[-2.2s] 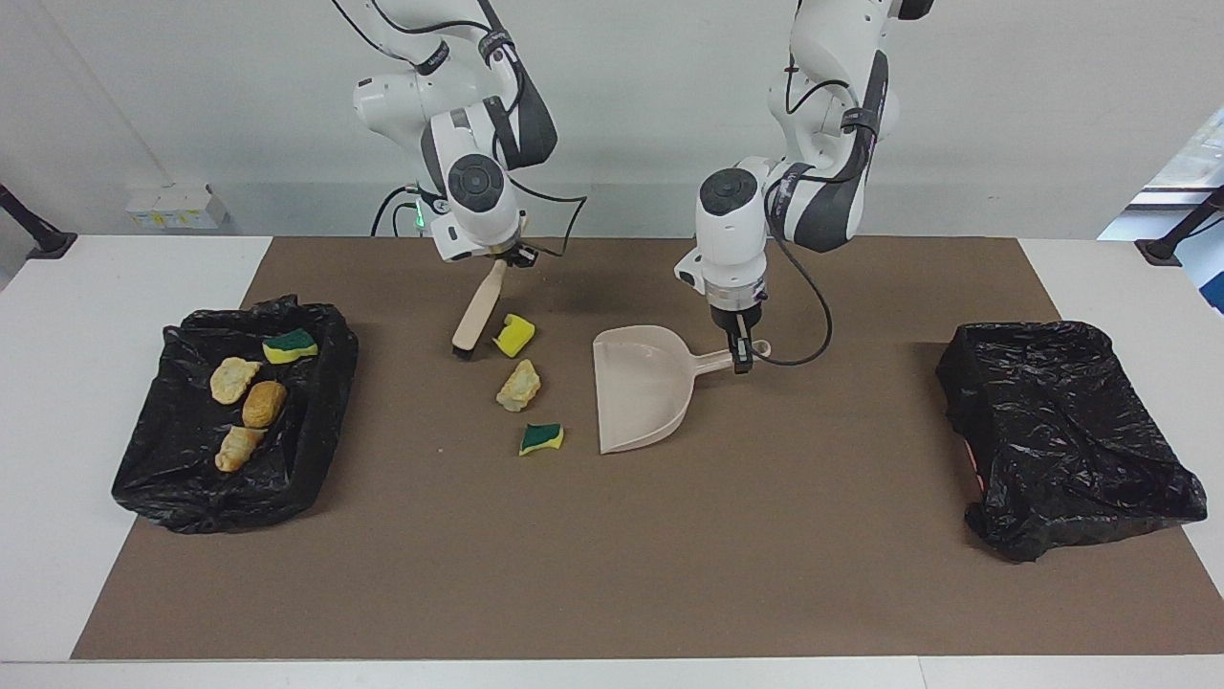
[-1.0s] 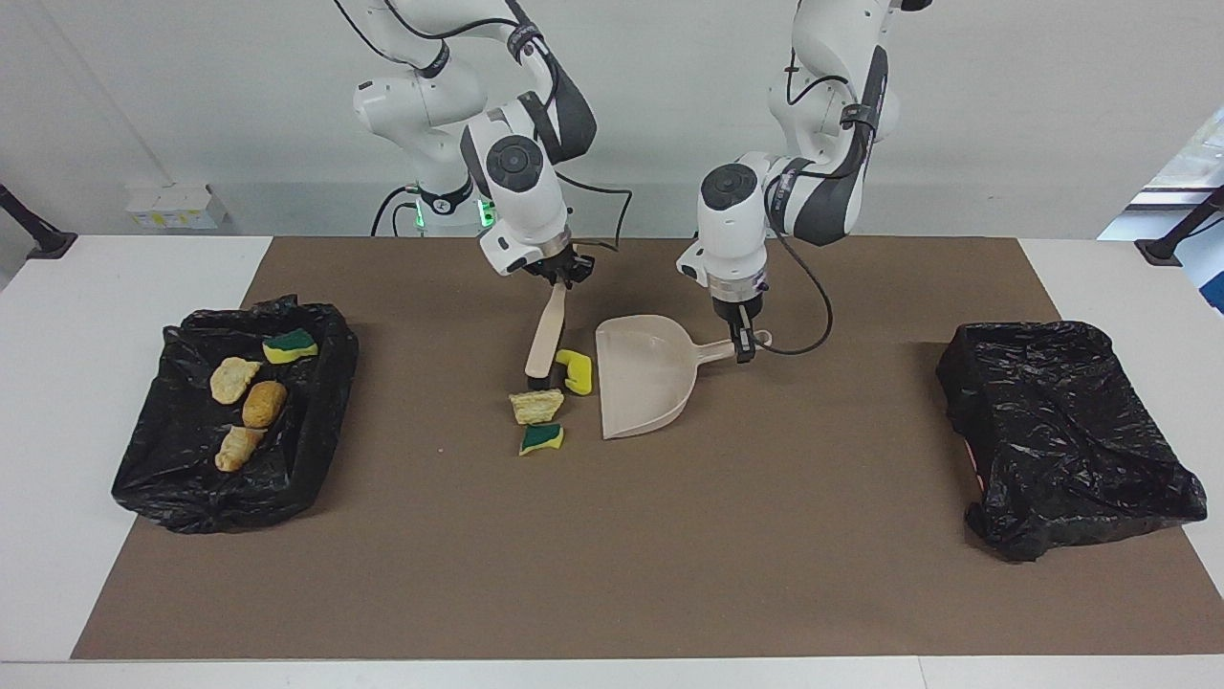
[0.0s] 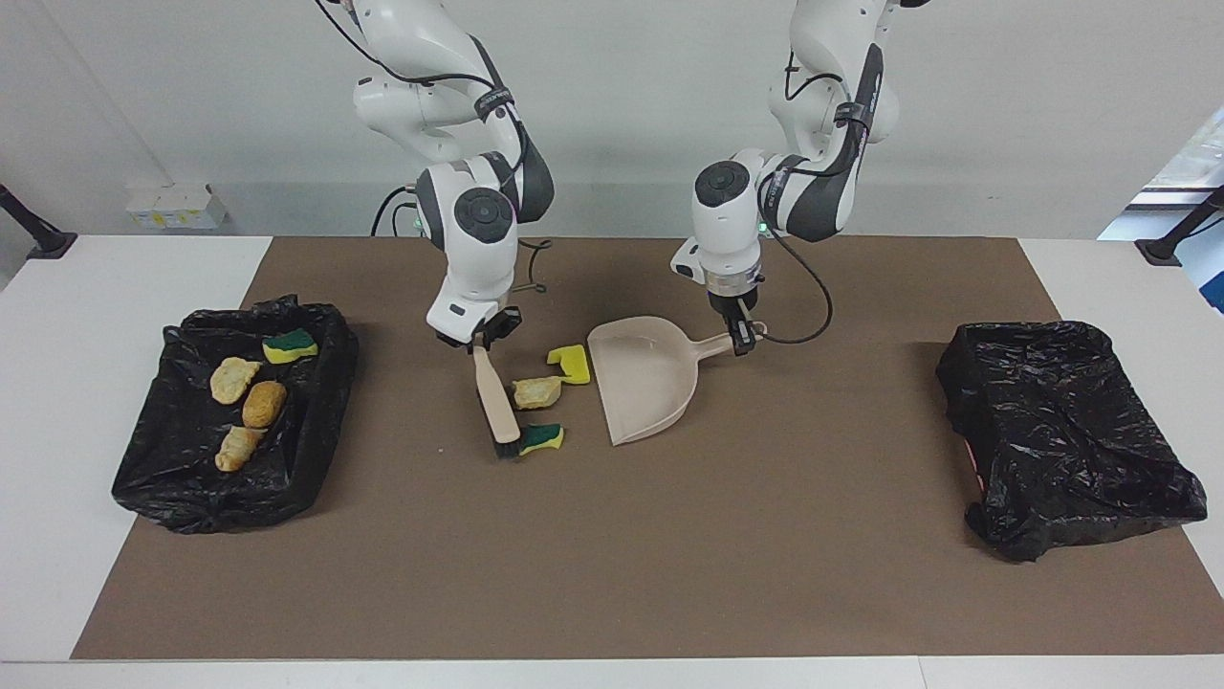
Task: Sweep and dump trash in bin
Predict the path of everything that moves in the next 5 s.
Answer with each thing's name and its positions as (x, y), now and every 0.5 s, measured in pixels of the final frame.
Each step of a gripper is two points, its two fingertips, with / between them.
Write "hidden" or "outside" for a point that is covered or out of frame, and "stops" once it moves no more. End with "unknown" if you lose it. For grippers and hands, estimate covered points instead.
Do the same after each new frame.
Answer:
beige hand brush: (495, 400) (568, 388) (616, 361) (589, 354) (580, 346) (608, 346) (608, 346) (607, 345) (619, 320) (638, 286) (647, 260)
beige dustpan: (648, 375) (647, 365) (649, 364) (661, 366) (669, 367) stops
yellow sponge piece: (568, 364) (591, 334) (628, 327) (644, 330) (652, 331) (652, 331) (652, 331) (652, 331) (657, 333) (664, 335) (675, 335)
pale bread piece: (537, 392) (584, 366) (643, 349) (656, 351) (664, 352) (664, 352) (664, 352) (664, 352) (673, 351) (685, 349) (683, 356)
green and yellow sponge piece: (541, 438) (601, 412) (653, 387) (627, 386) (617, 380) (643, 379) (641, 377) (638, 374) (645, 367) (656, 357) (650, 344)
robot's left gripper: (734, 341)/(739, 354) (729, 332)/(734, 345) (732, 332)/(737, 345) (754, 344)/(758, 357) stops
robot's right gripper: (472, 351)/(485, 348) (539, 341)/(552, 337) (592, 316)/(604, 311) (556, 305)/(569, 301) (559, 296)/(572, 293) (591, 301)/(603, 298) (563, 313)/(575, 310) (565, 309)/(577, 307) (609, 283)/(622, 280) (617, 237)/(629, 235) (633, 214)/(645, 211)

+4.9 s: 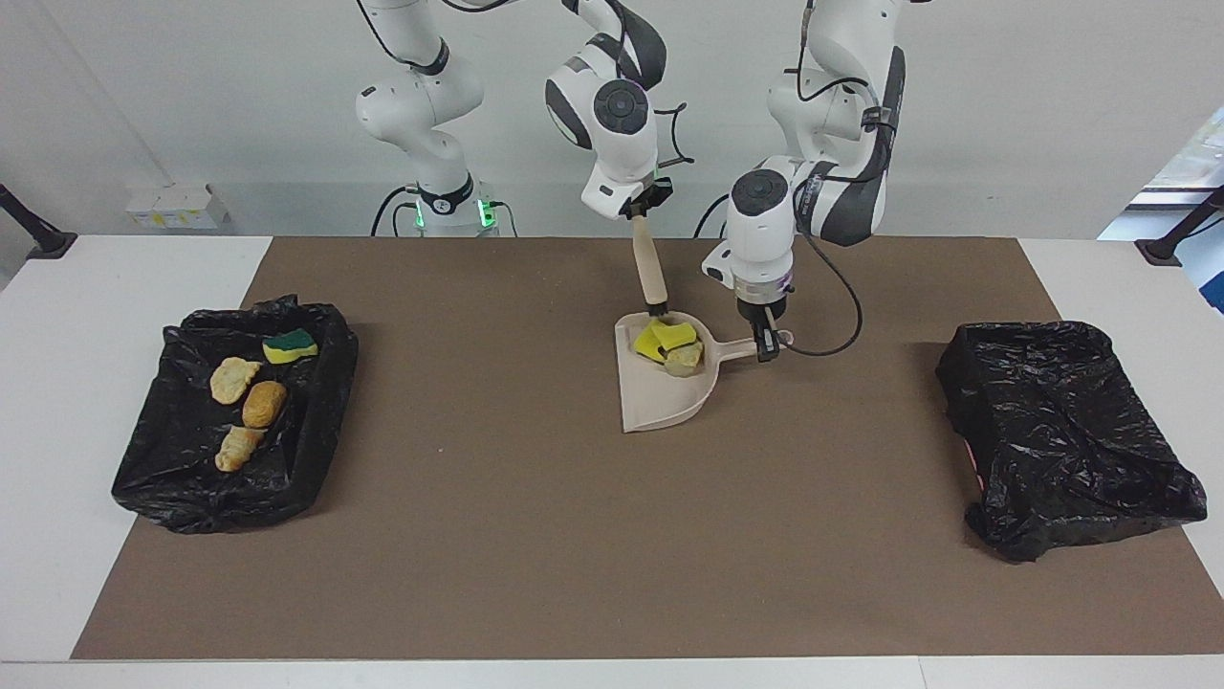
beige hand brush: (648, 262) (643, 248) (641, 252) (645, 283) stops
beige dustpan: (671, 367) (675, 367) (724, 383) (819, 395) (955, 394) (1077, 404) (1137, 405) (1172, 390) (1180, 380) (1119, 396) (967, 435)
yellow sponge piece: (675, 335) (677, 335) (725, 349) (813, 356) (939, 353) (1052, 359) (1096, 362) (1069, 389) (1060, 394) stops
pale bread piece: (683, 356) (685, 356) (732, 371) (825, 381) (958, 377) (1078, 384) (1125, 385) (1101, 382) (1088, 387) hidden (1086, 390)
green and yellow sponge piece: (650, 344) (652, 344) (697, 358) (785, 370) (910, 368) (1022, 377) (1069, 379) (1046, 383) (1006, 392) stops
robot's left gripper: (760, 347)/(763, 361) (763, 349)/(766, 362) (808, 362)/(812, 377) (907, 365)/(916, 379) (1044, 346)/(1060, 360) (1174, 346)/(1194, 359) outside outside outside outside (1070, 365)/(1087, 380)
robot's right gripper: (630, 215)/(643, 213) (627, 199)/(639, 196) (630, 202)/(643, 201) (633, 240)/(645, 239) (634, 264)/(657, 263) (598, 274)/(650, 271) (540, 288)/(598, 280) (394, 308)/(460, 295) (286, 299)/(360, 292) (304, 256)/(373, 259) (304, 257)/(372, 260)

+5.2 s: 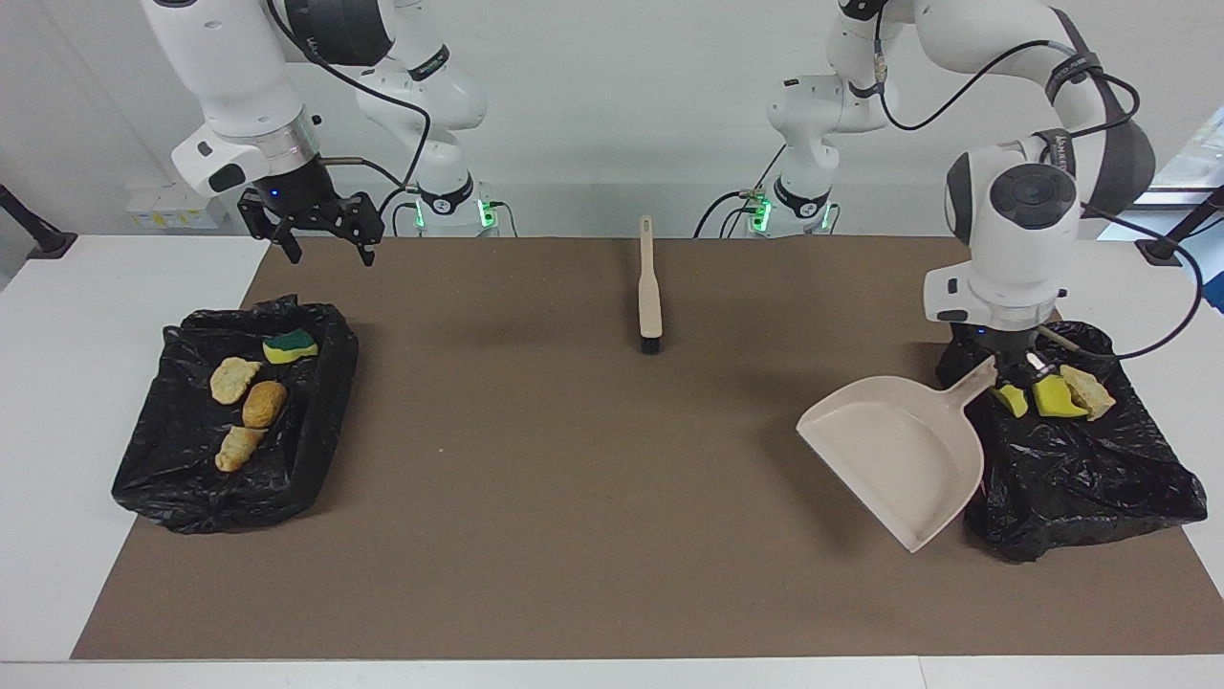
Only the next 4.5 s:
beige dustpan: (901, 452) (769, 477) (705, 477) (691, 481) (677, 484) (664, 488) stops
robot's left gripper: (985, 371)/(1003, 384) (790, 373)/(809, 379) (689, 378)/(707, 379) (649, 398)/(667, 397) (639, 393)/(662, 392) (636, 382)/(685, 379) (761, 360)/(822, 360) (884, 303)/(953, 308) (957, 245)/(1029, 250) (960, 231)/(1033, 237)
robot's right gripper: (300, 259)/(367, 261) (285, 259)/(352, 262) (268, 260)/(339, 261) (265, 261)/(335, 262) (254, 257)/(324, 260) (248, 257)/(318, 260) (257, 257)/(327, 259) stops

